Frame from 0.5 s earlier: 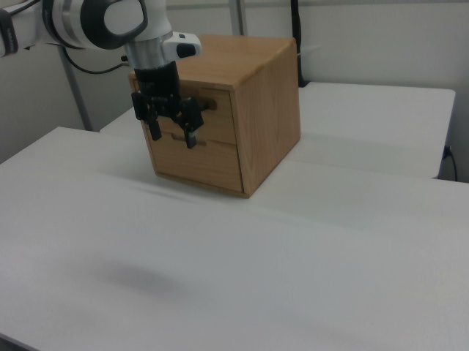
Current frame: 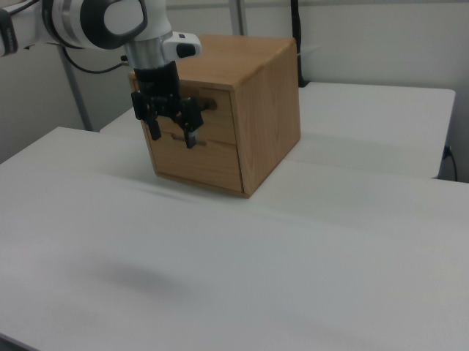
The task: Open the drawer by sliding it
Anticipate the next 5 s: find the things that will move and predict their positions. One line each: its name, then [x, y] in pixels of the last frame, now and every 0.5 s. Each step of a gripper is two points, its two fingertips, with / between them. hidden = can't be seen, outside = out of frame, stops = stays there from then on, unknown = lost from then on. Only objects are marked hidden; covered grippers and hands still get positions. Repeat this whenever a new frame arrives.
wooden drawer with black handle: [186, 112] [186, 112] [186, 112] [186, 112] [186, 112] [186, 112] [186, 112] [186, 112] [185, 114] [174, 128] [161, 135]
gripper: [192, 147]/[160, 140] [192, 147]/[160, 140] [188, 148]/[156, 142] [182, 151]/[151, 143] [175, 142]/[152, 130] [170, 124]/[163, 102] [170, 119]/[173, 99] [175, 113]/[176, 106] [173, 115]/[174, 109] [150, 133]/[151, 127] [130, 151]/[132, 145]

